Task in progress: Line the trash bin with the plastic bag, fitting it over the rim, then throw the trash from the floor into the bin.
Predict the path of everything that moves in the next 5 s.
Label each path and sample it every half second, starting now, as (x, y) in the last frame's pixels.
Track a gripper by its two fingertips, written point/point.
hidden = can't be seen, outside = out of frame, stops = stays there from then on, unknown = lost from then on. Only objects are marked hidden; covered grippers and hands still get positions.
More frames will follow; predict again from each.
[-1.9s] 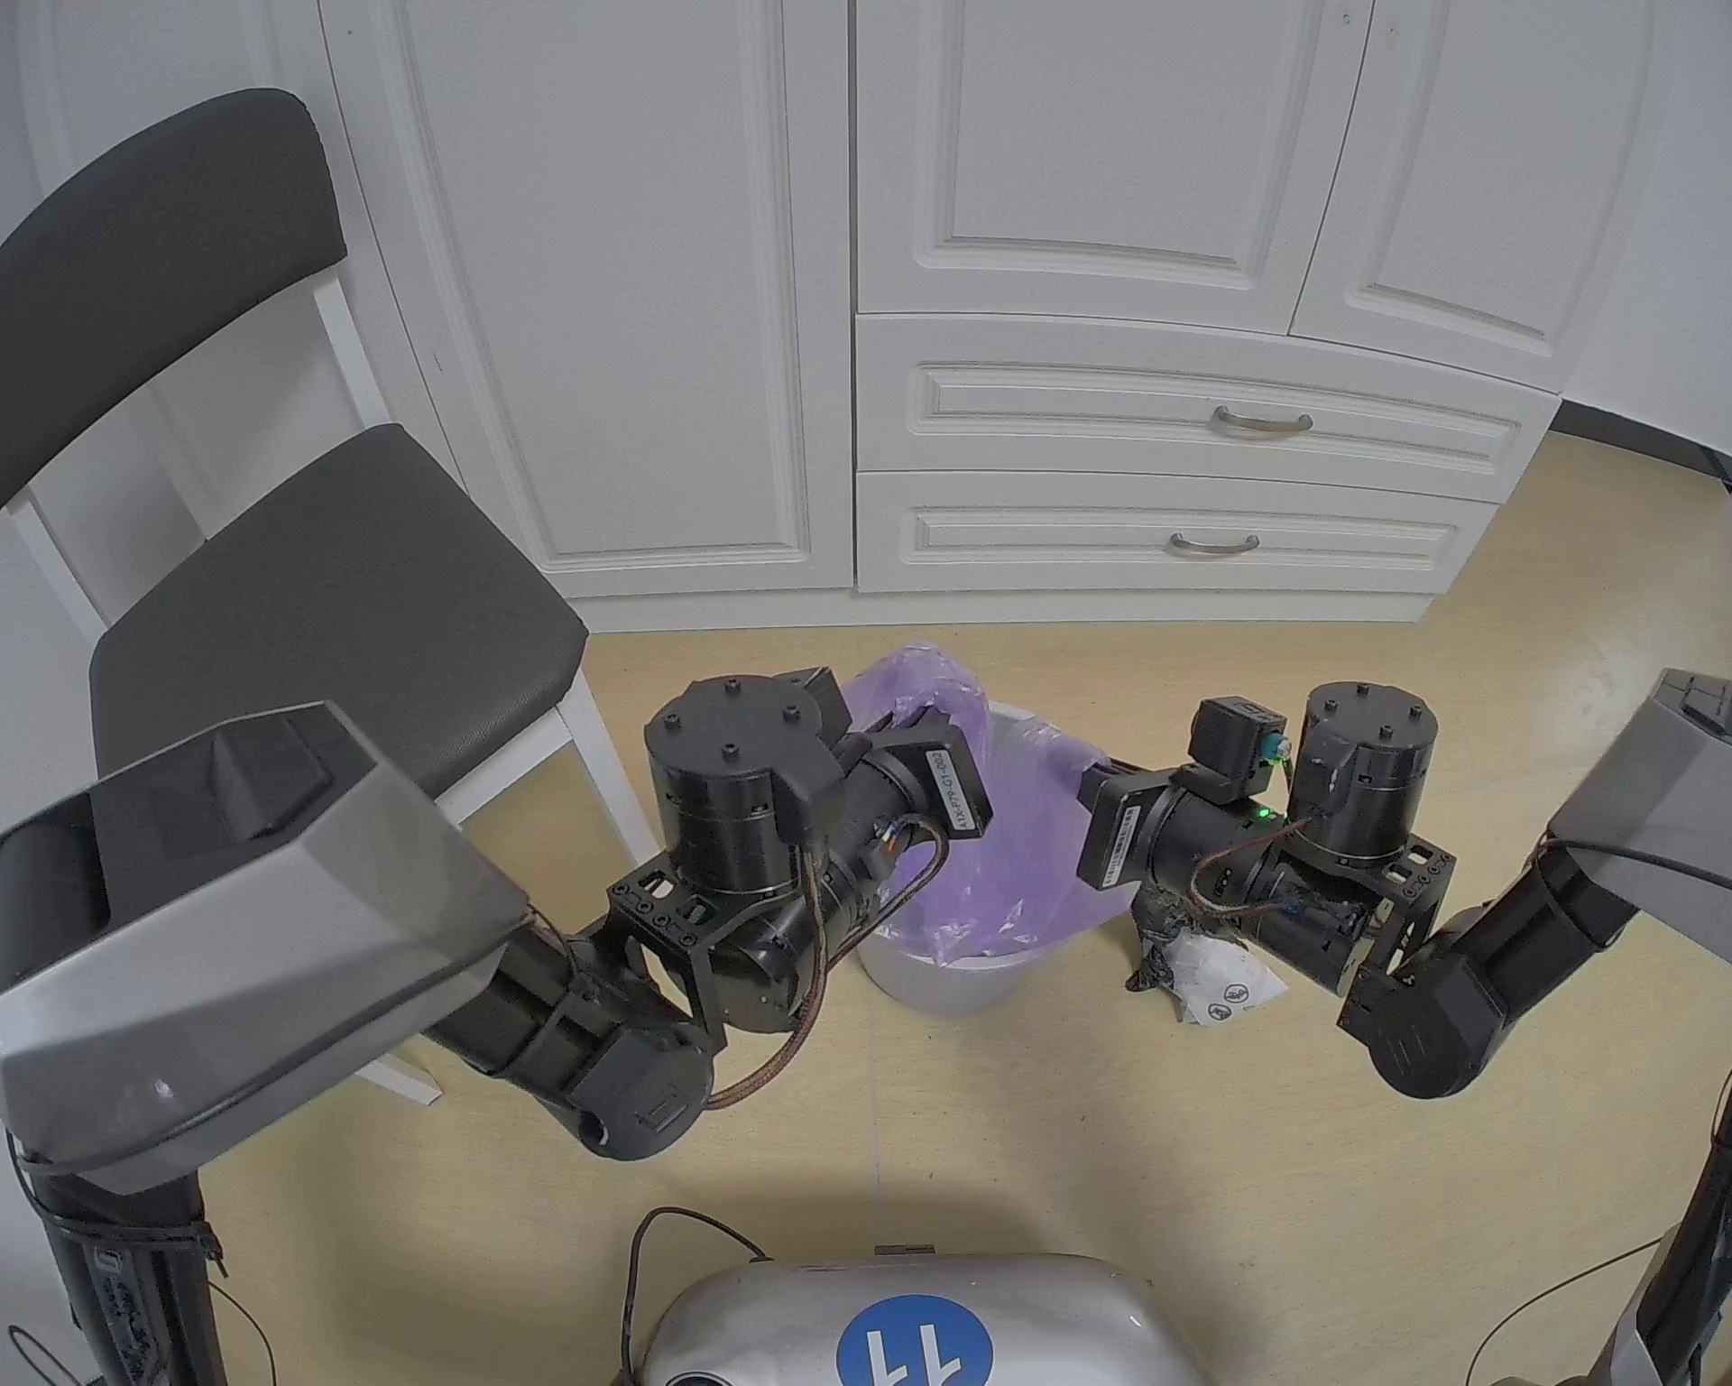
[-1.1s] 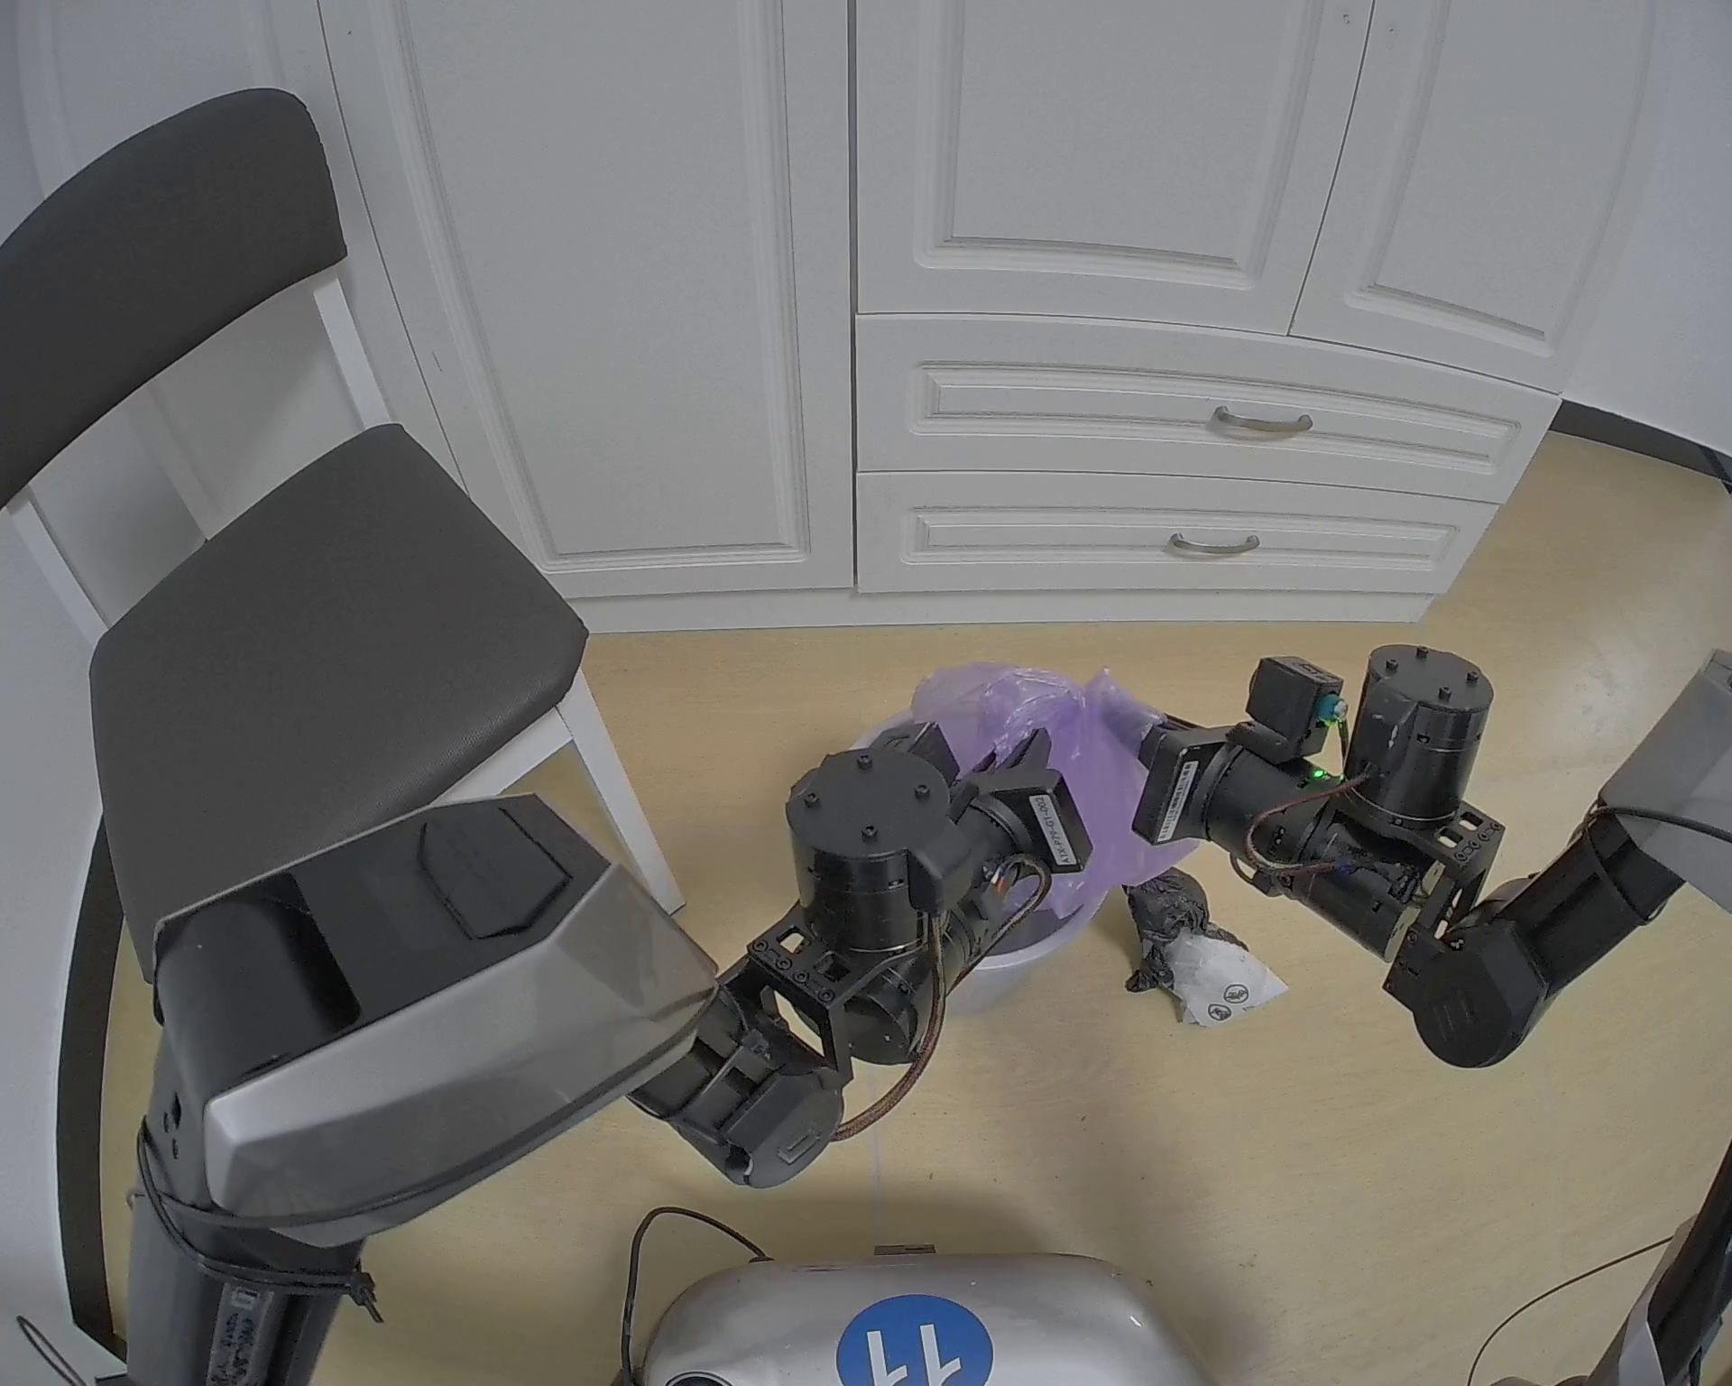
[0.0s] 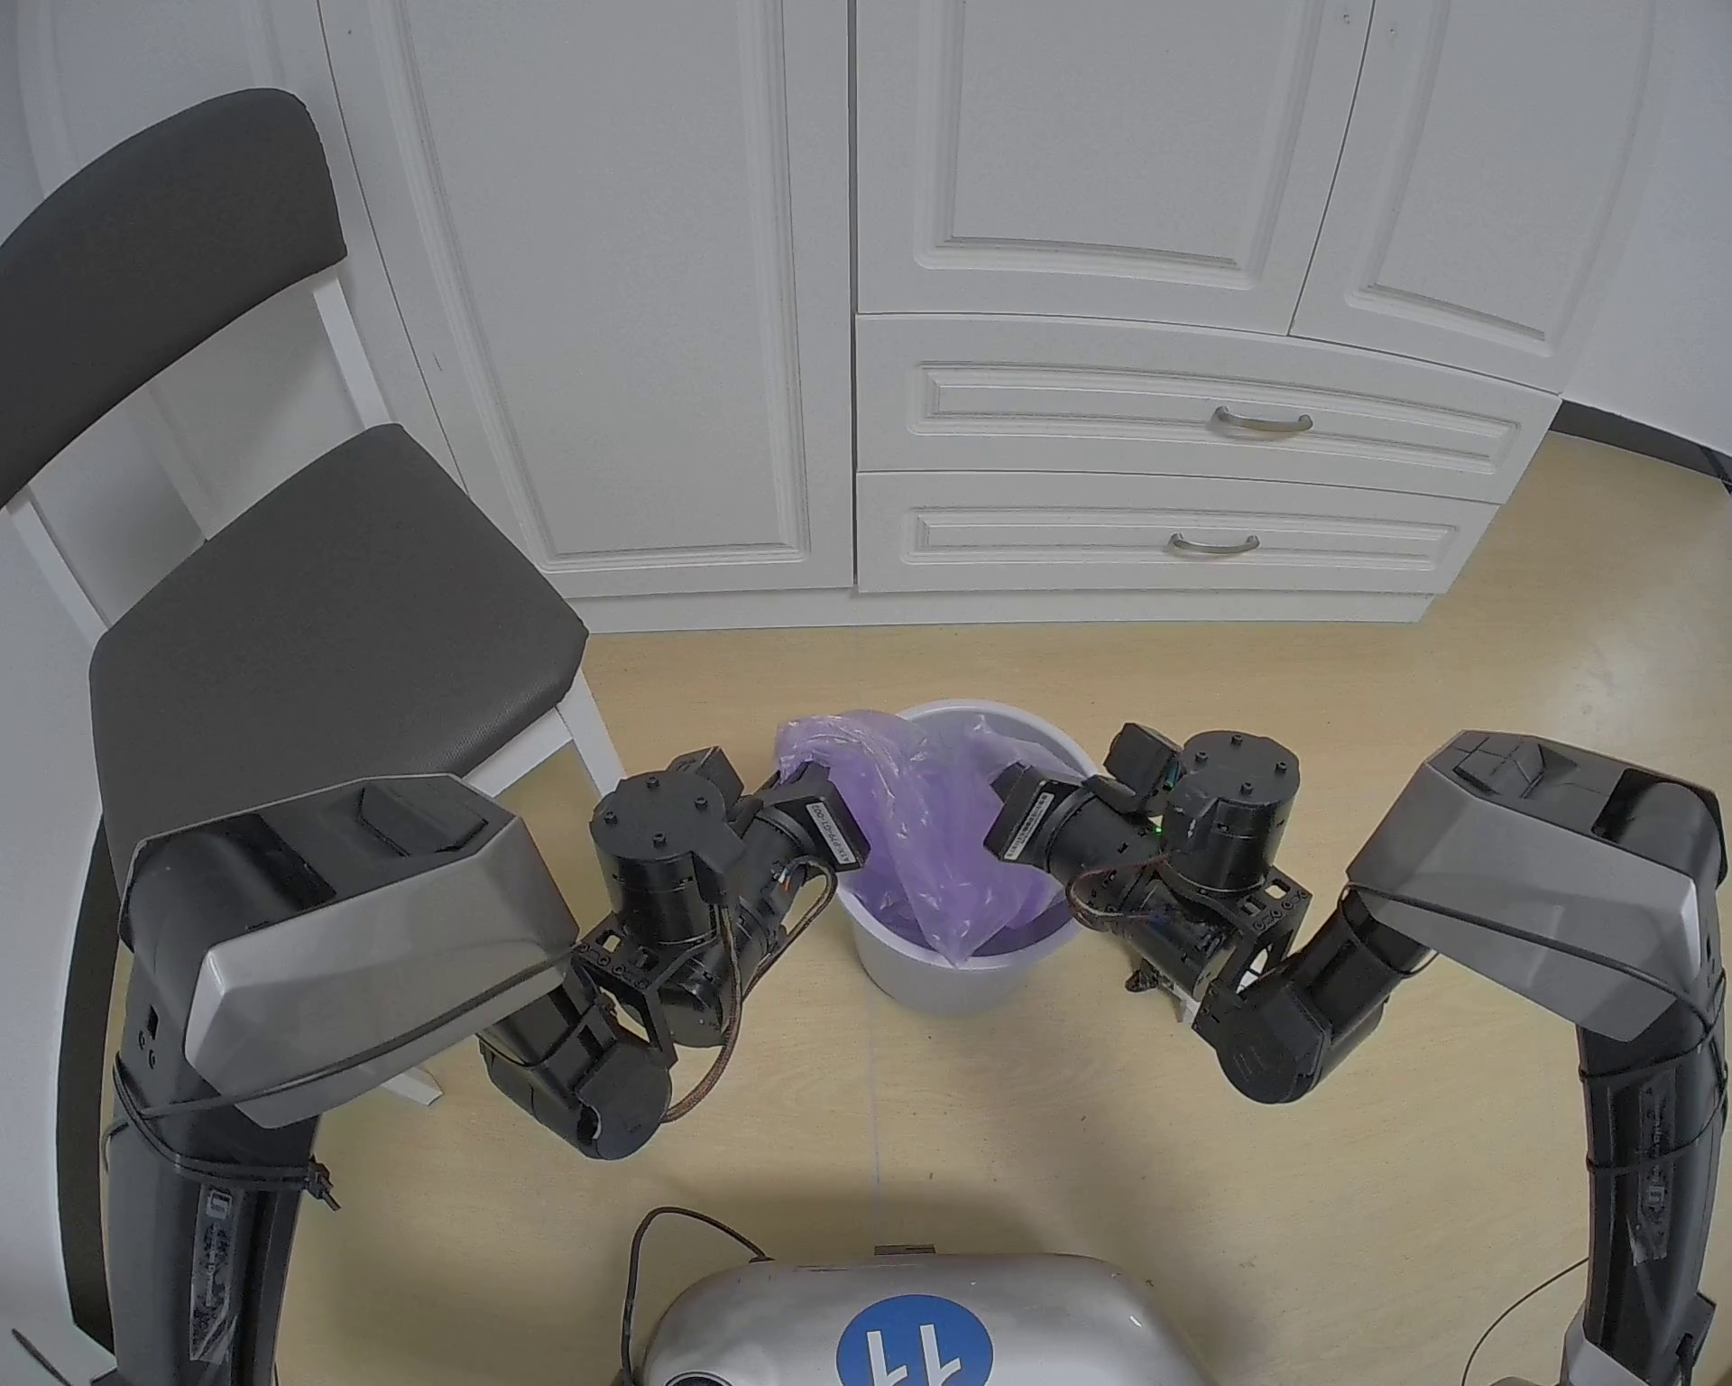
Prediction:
purple plastic bag: (926, 826) (939, 834) (969, 838) (996, 842) (982, 847) (982, 842) (986, 867) (985, 892) (969, 915) (969, 923) (969, 896)
robot's left gripper: (816, 761)/(822, 759) (837, 772)/(844, 770) (878, 754)/(885, 753) (863, 753)/(869, 751) (774, 796)/(781, 795) (708, 826)/(715, 827) (715, 866)/(722, 867) (751, 891)/(758, 893) (747, 951)/(753, 952) (719, 921)/(725, 922) (734, 853)/(740, 853)
robot's right gripper: (978, 752)/(983, 753) (997, 741)/(1001, 743) (1072, 714)/(1078, 715) (1171, 763)/(1177, 762) (1212, 791)/(1218, 790) (1265, 812)/(1270, 810) (1280, 864)/(1284, 860) (1240, 906)/(1245, 902) (1205, 979)/(1210, 975) (1217, 986)/(1221, 982) (1205, 938)/(1210, 935)

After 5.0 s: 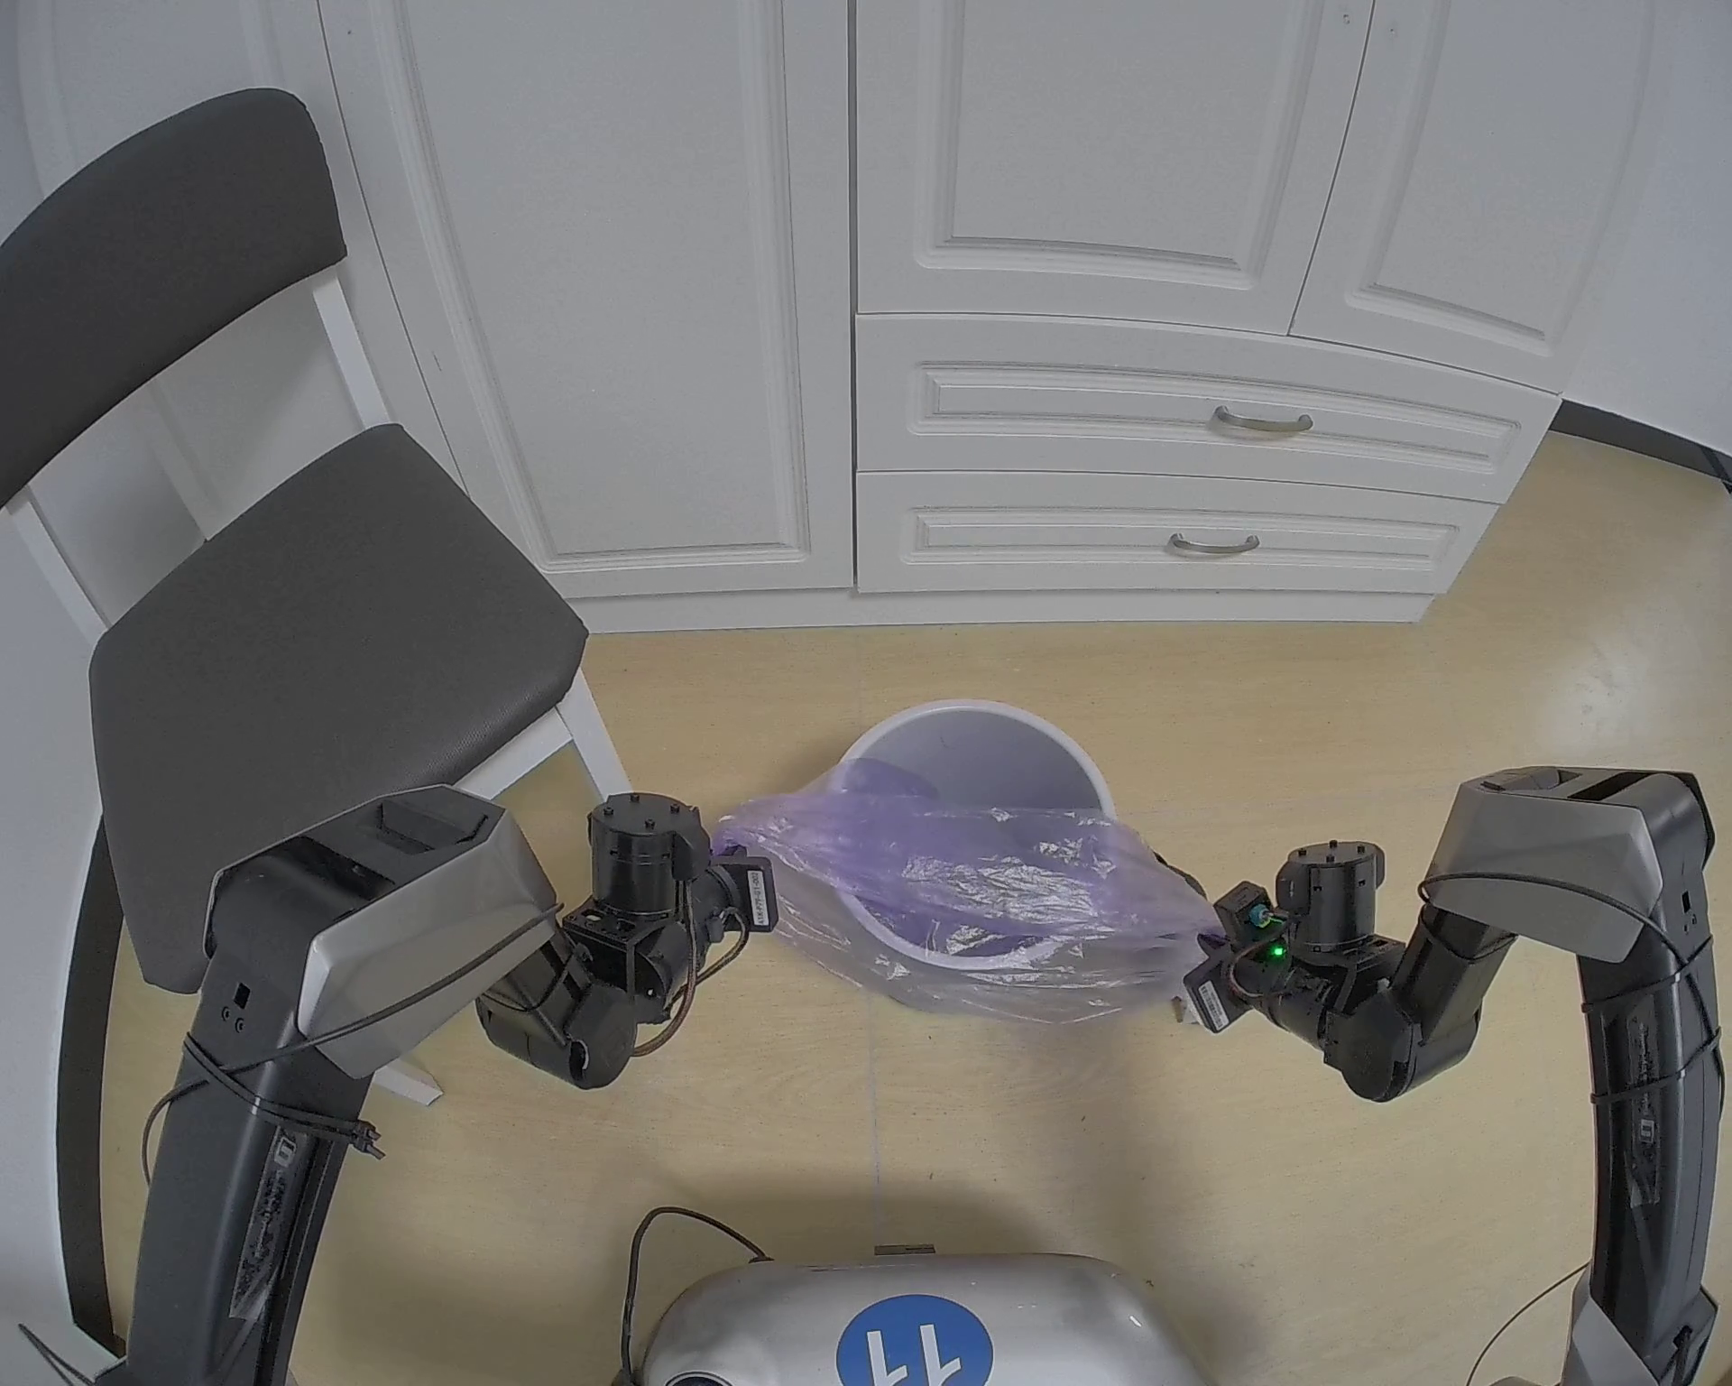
purple plastic bag: (969, 896) (965, 891) (961, 885) (959, 881) (956, 879) (957, 872) (958, 866) (953, 839) (964, 831) stops
robot's left gripper: (734, 853)/(740, 853) (733, 823)/(739, 823) (733, 814)/(739, 814) (731, 811)/(742, 810) (678, 821)/(791, 814) (680, 811)/(794, 805) (680, 806)/(795, 799) (697, 811)/(816, 808) (720, 807)/(848, 814) (727, 796)/(858, 806) (731, 797)/(865, 808)
robot's right gripper: (1205, 938)/(1210, 935) (1178, 915)/(1211, 895) (1149, 911)/(1247, 856) (1112, 919)/(1210, 850) (1046, 935)/(1154, 861) (1058, 908)/(1160, 845) (1110, 779)/(1116, 777) (1075, 666)/(1080, 665) (1106, 661)/(1112, 662) (1076, 621)/(1176, 633) (1080, 703)/(1184, 700)

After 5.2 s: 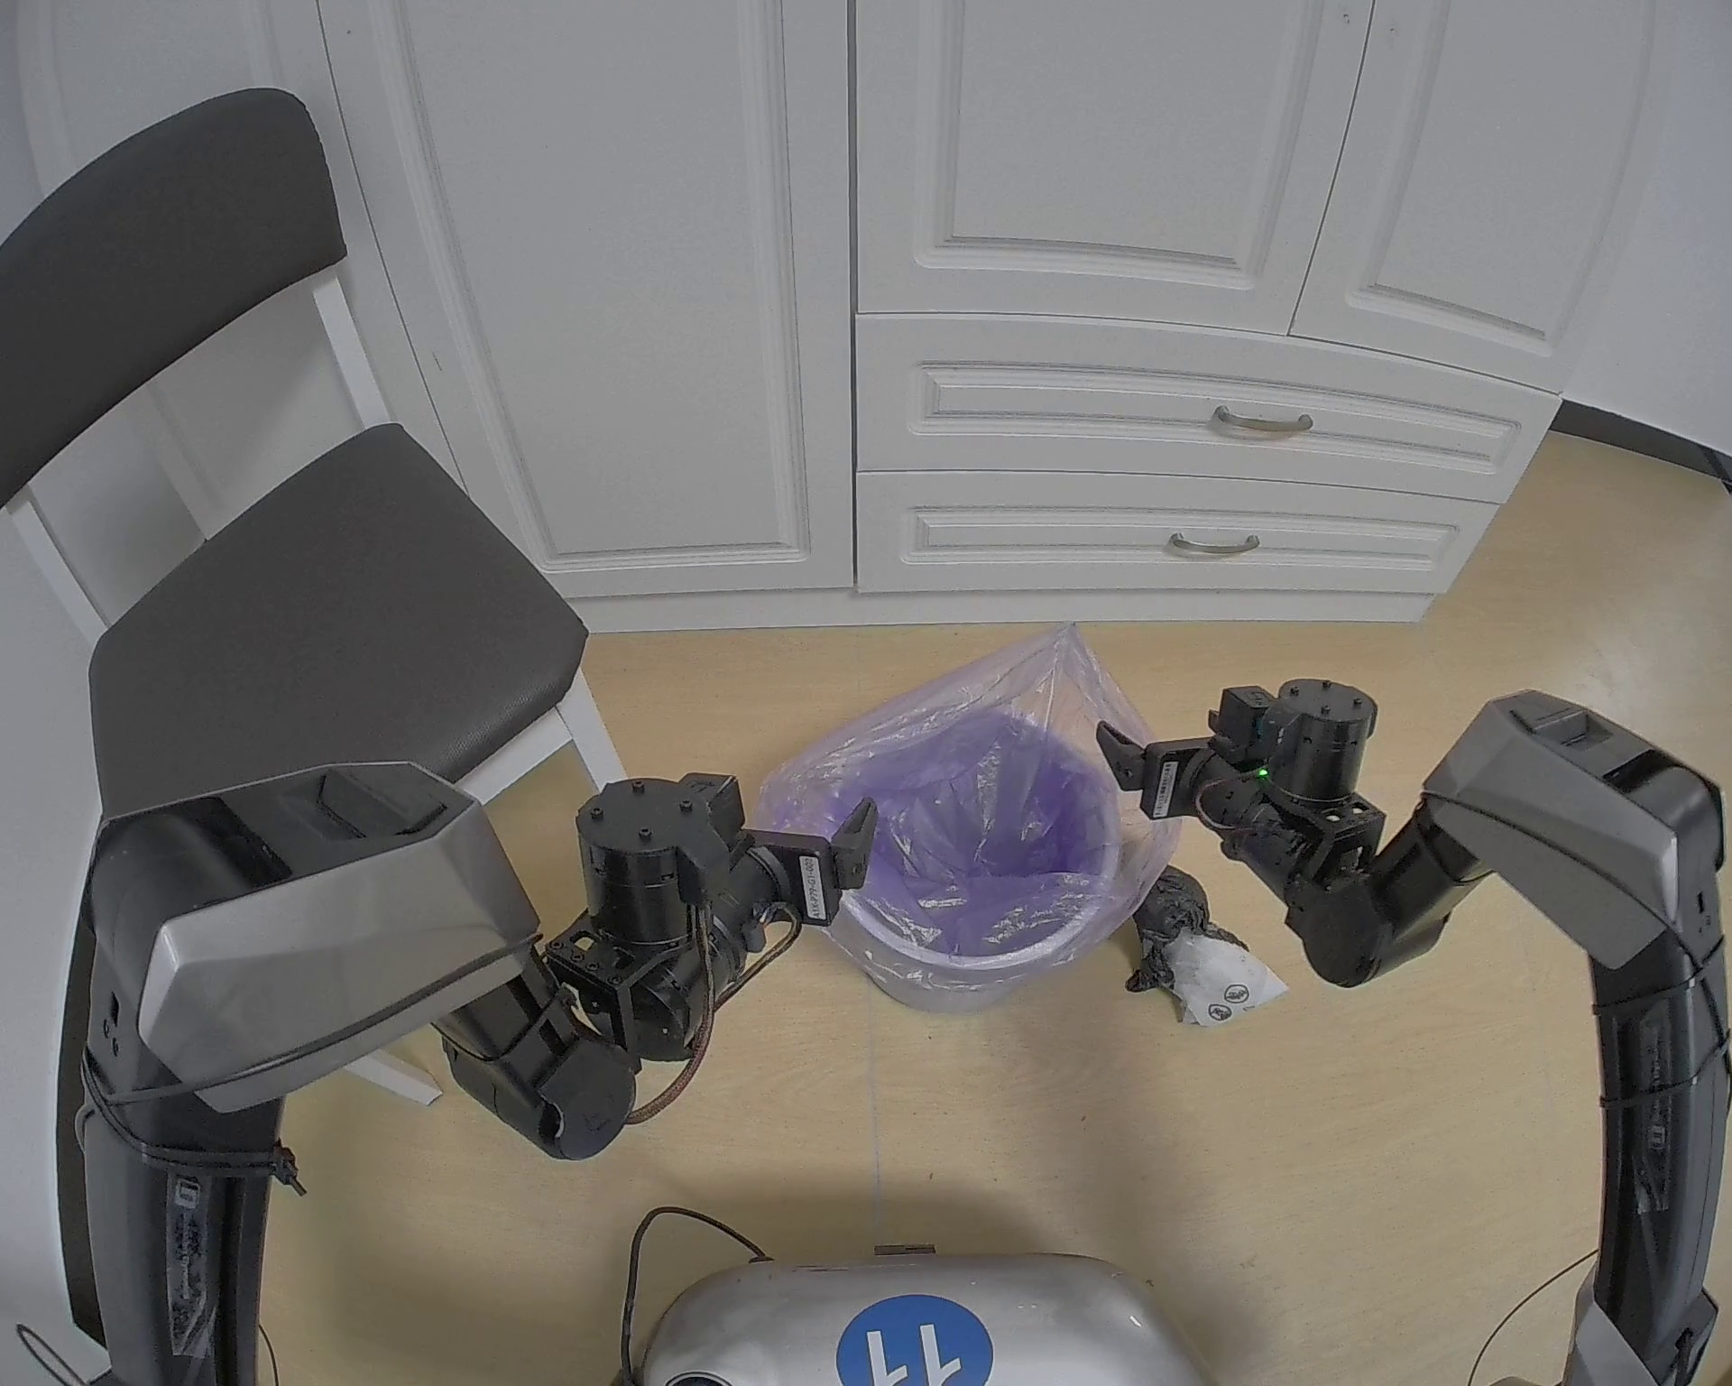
robot's left gripper: (730, 800)/(866, 812) (711, 797)/(855, 811) (682, 800)/(832, 817) (686, 841)/(834, 853) (677, 861)/(826, 865) (685, 844)/(834, 839) (688, 841)/(837, 833) (697, 842)/(845, 830) (731, 826)/(880, 815) (766, 766)/(913, 783) (823, 764)/(961, 793)
robot's right gripper: (1105, 729)/(1209, 719) (1144, 766)/(1256, 752) (1153, 805)/(1271, 784) (1152, 850)/(1270, 832) (1148, 834)/(1266, 821) (1140, 797)/(1258, 805) (1130, 771)/(1245, 803) (1127, 778)/(1242, 797) (1143, 753)/(1259, 775) (1152, 744)/(1269, 765) (1135, 741)/(1248, 764)

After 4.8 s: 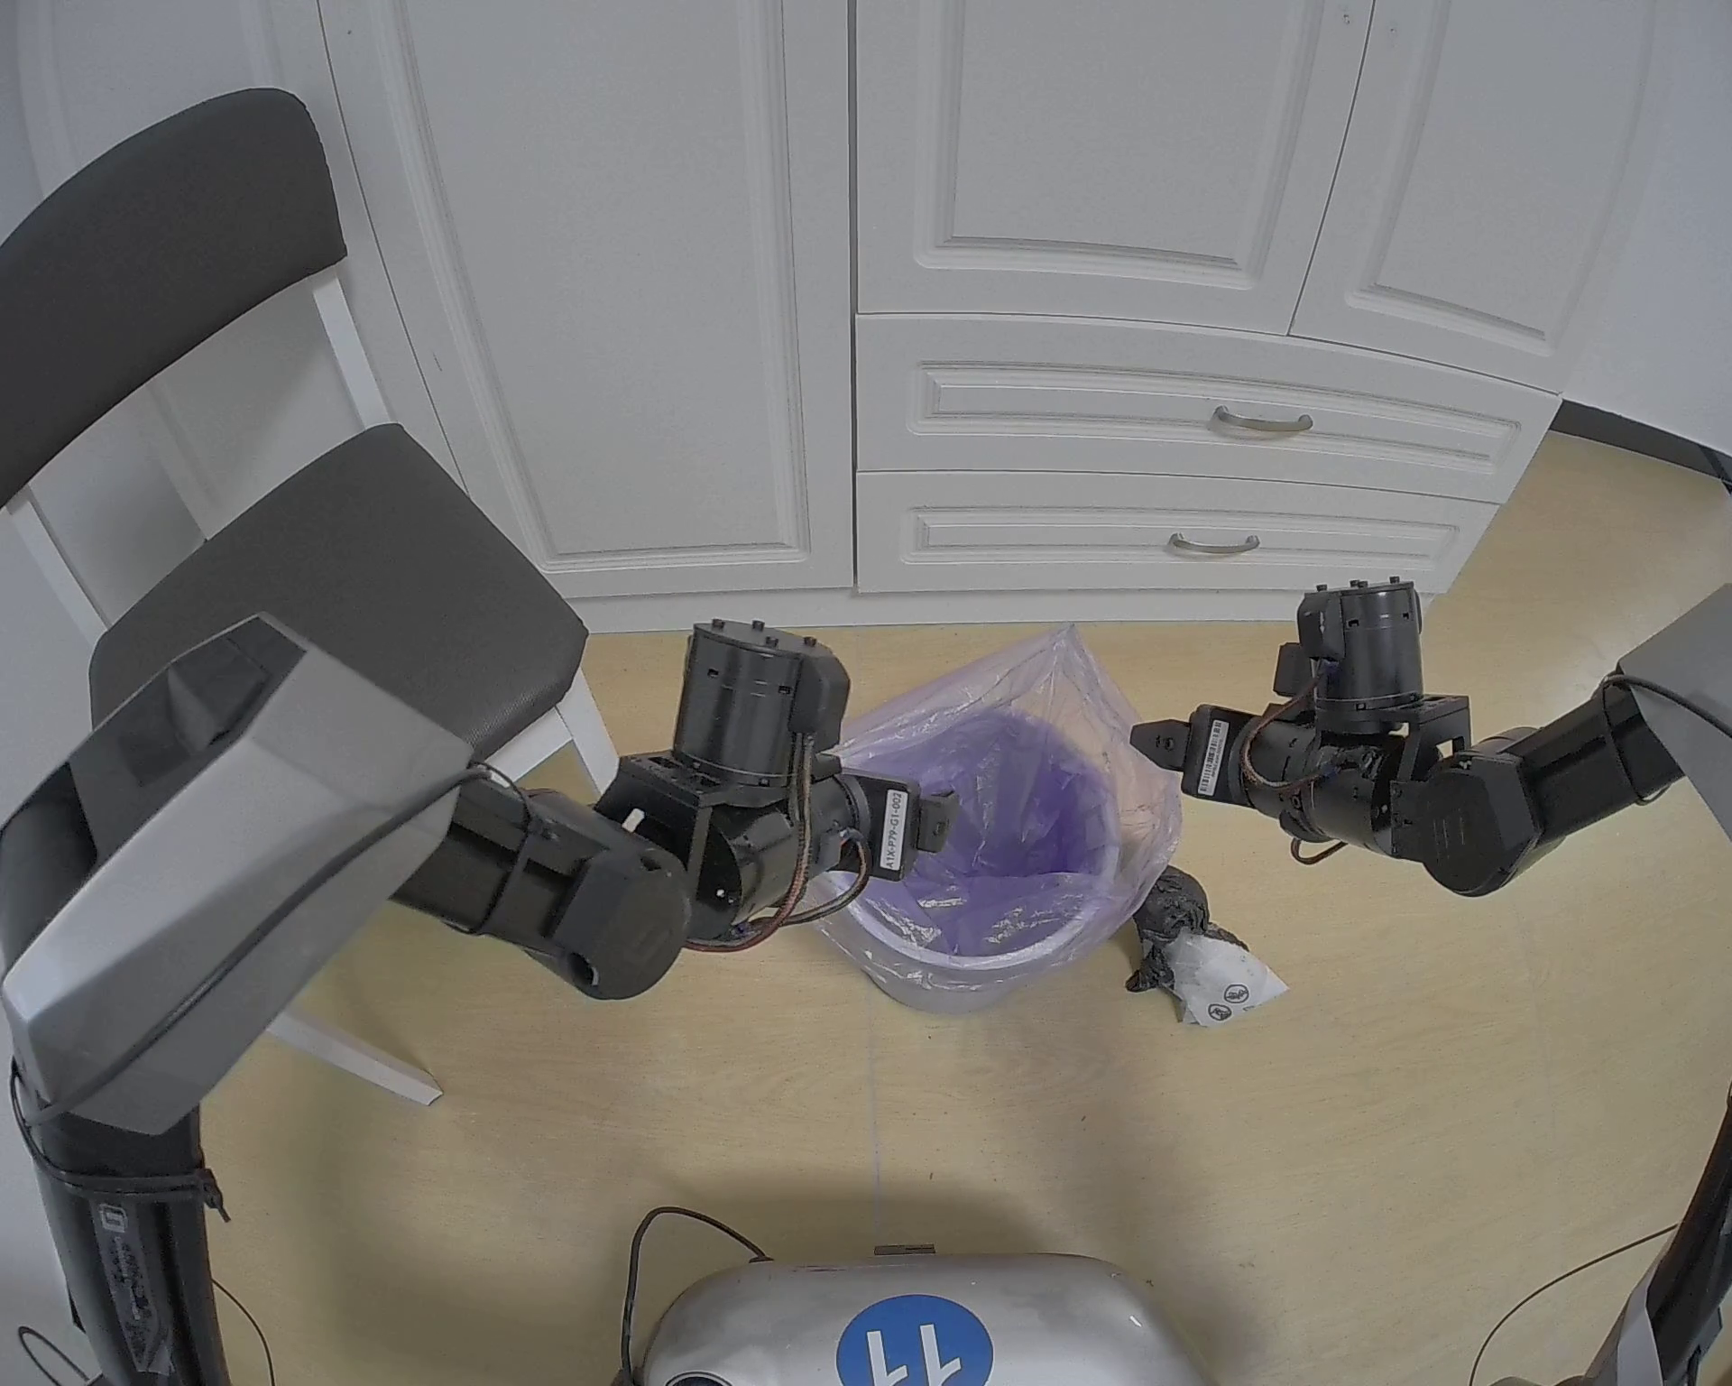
purple plastic bag: (971, 826) (971, 826) (969, 828) (967, 833) (974, 839) (1001, 847) (1001, 847) (994, 849) (996, 859) stops
white trash bin: (966, 853) (966, 853) (966, 853) (966, 853) (977, 858) (1004, 866) stops
robot's left gripper: (803, 779)/(946, 804) (806, 758)/(937, 786) (737, 733)/(859, 745) (685, 740)/(800, 744) (702, 793)/(816, 786) (741, 813)/(858, 793) (728, 792)/(845, 770) (724, 790)/(840, 766) (721, 807)/(835, 784) (715, 784)/(828, 758) (705, 847)/(811, 823)
robot's right gripper: (1141, 737)/(1257, 759) (1139, 740)/(1246, 766) (1140, 749)/(1238, 780) (1128, 761)/(1219, 800) (1141, 770)/(1229, 810) (1143, 779)/(1231, 819) (1147, 784)/(1230, 828) (1146, 806)/(1227, 849) (1147, 836)/(1228, 876) (1159, 801)/(1236, 851) (1157, 823)/(1236, 868)

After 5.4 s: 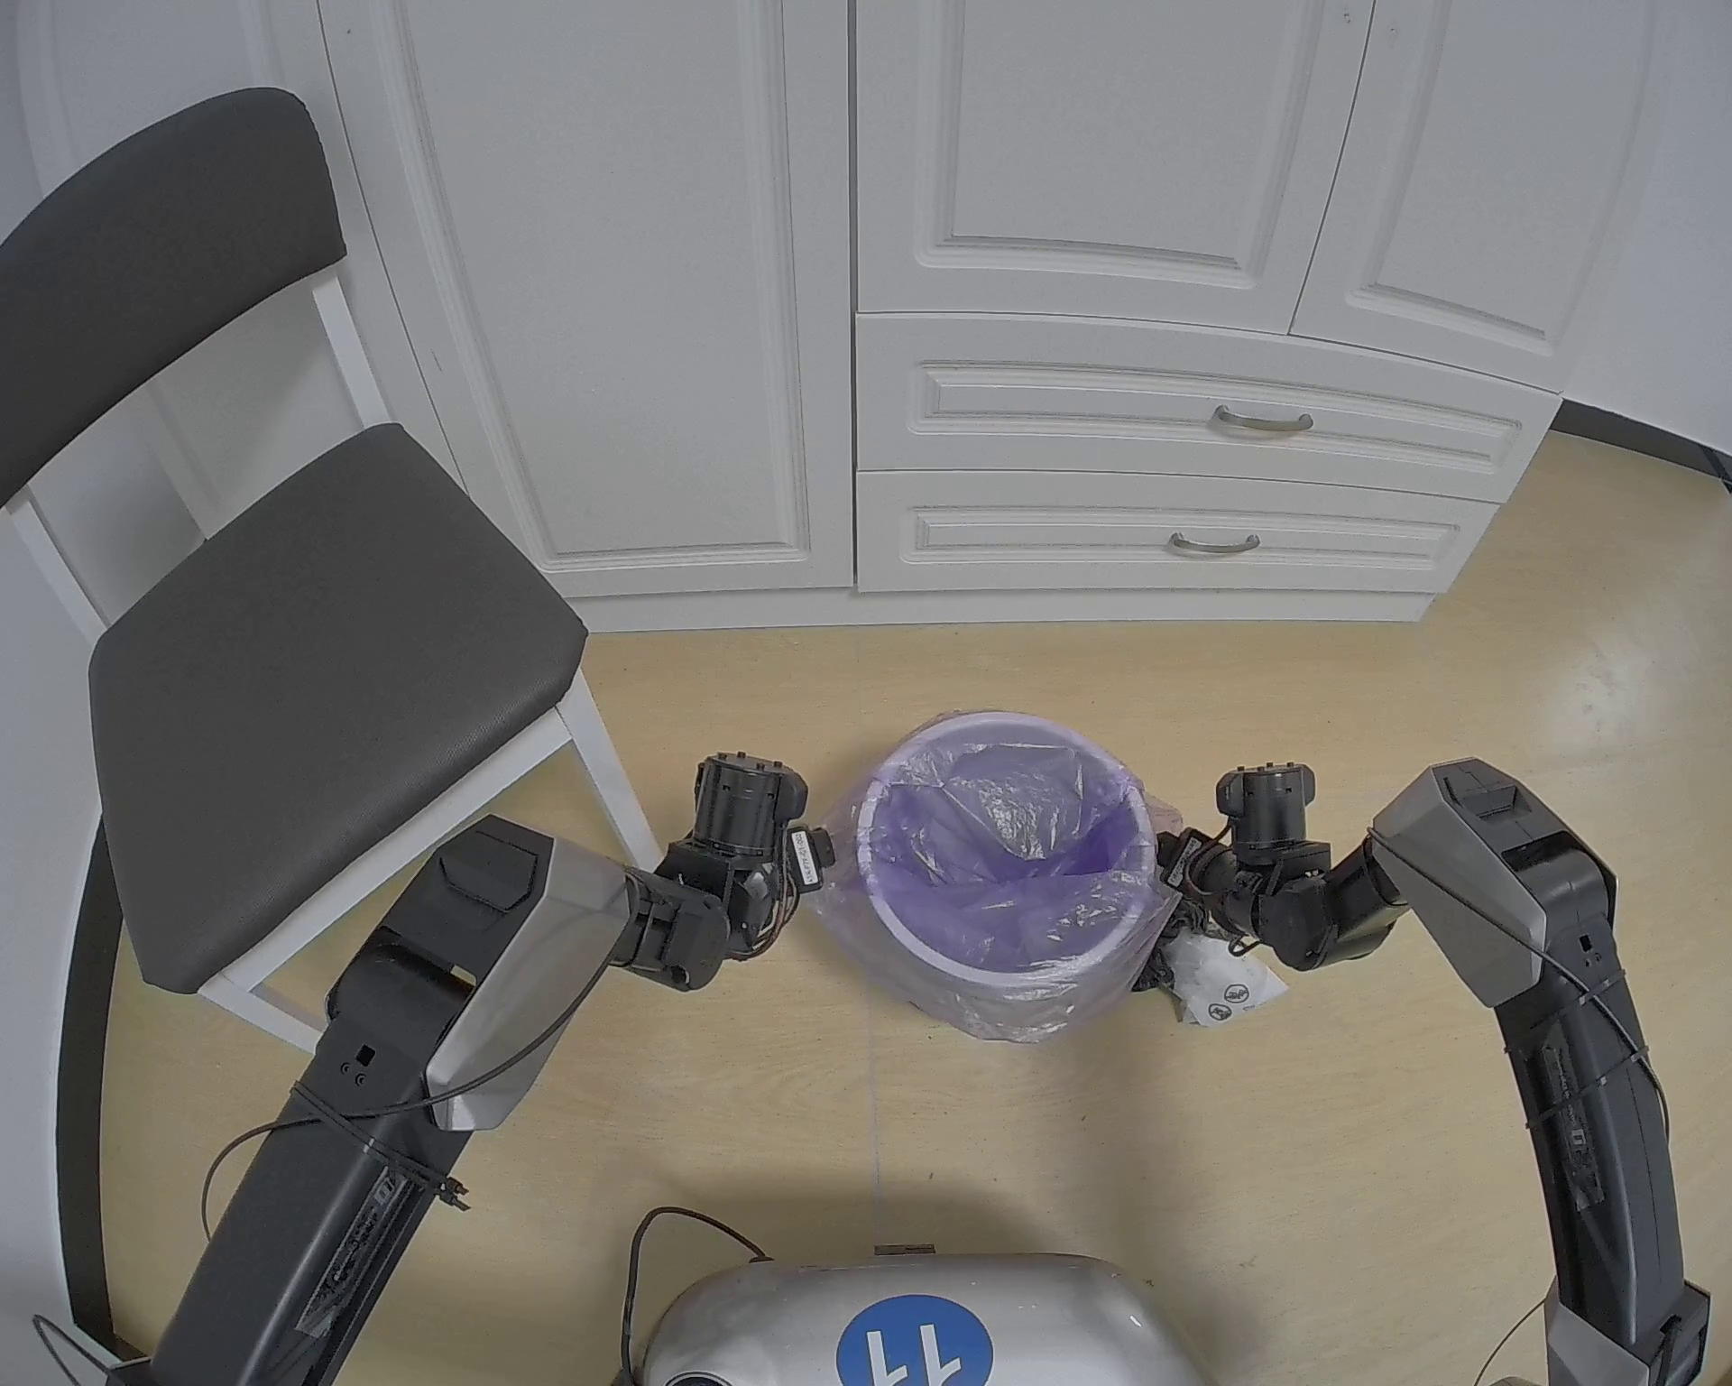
robot's left gripper: (712, 867)/(815, 841) (709, 810)/(820, 781) (692, 780)/(818, 759) (672, 804)/(802, 792) (660, 811)/(794, 807) (679, 825)/(807, 834) (718, 866)/(835, 875) (738, 889)/(850, 898) (721, 874)/(836, 877) stops
robot's right gripper: (1156, 846)/(1236, 889) (1168, 836)/(1250, 880) (1199, 822)/(1290, 855) (1222, 838)/(1320, 852) (1240, 854)/(1340, 853) (1240, 875)/(1335, 858) (1200, 963)/(1288, 931) (1123, 1009)/(1210, 954) (1042, 1061)/(1127, 996) (1002, 1036)/(1093, 984) (1067, 998)/(1072, 996)

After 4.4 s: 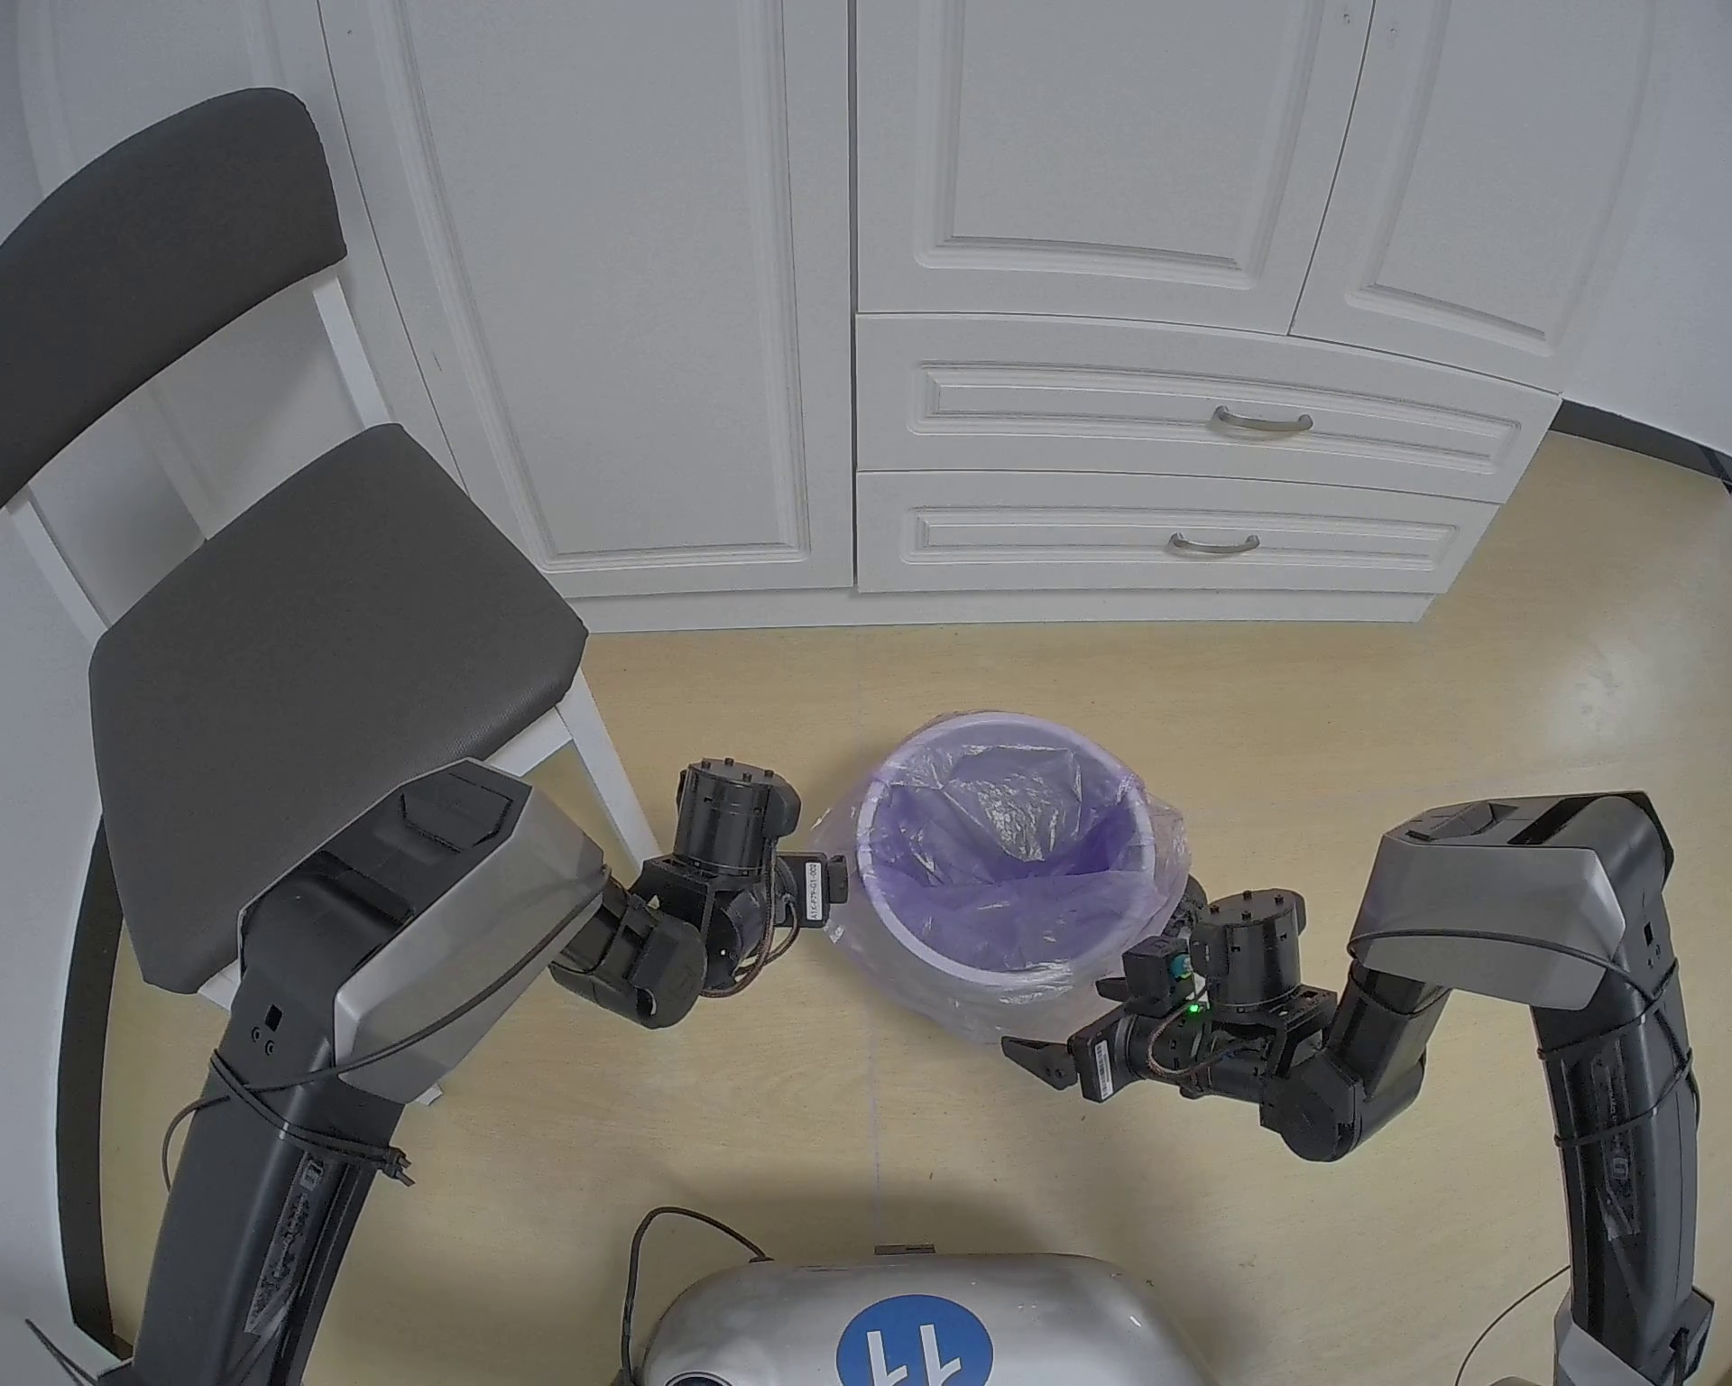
robot's left gripper: (721, 866)/(837, 869) (722, 867)/(838, 869) (715, 874)/(831, 876) (707, 870)/(823, 871) (701, 867)/(816, 867) (702, 871)/(817, 871) (704, 866)/(818, 865) (703, 860)/(818, 859) (700, 863)/(815, 862) (683, 865)/(801, 863) (668, 854)/(794, 854)
robot's right gripper: (1009, 1045)/(1099, 990) (1058, 1002)/(1066, 998) (1102, 992)/(1107, 990) (1103, 936)/(1107, 934) (1108, 940)/(1112, 938) (1111, 960)/(1129, 952) (1221, 893)/(1288, 854) (1143, 810)/(1222, 807) (1101, 911)/(1180, 895) (1131, 932)/(1212, 917) (1222, 929)/(1307, 920)

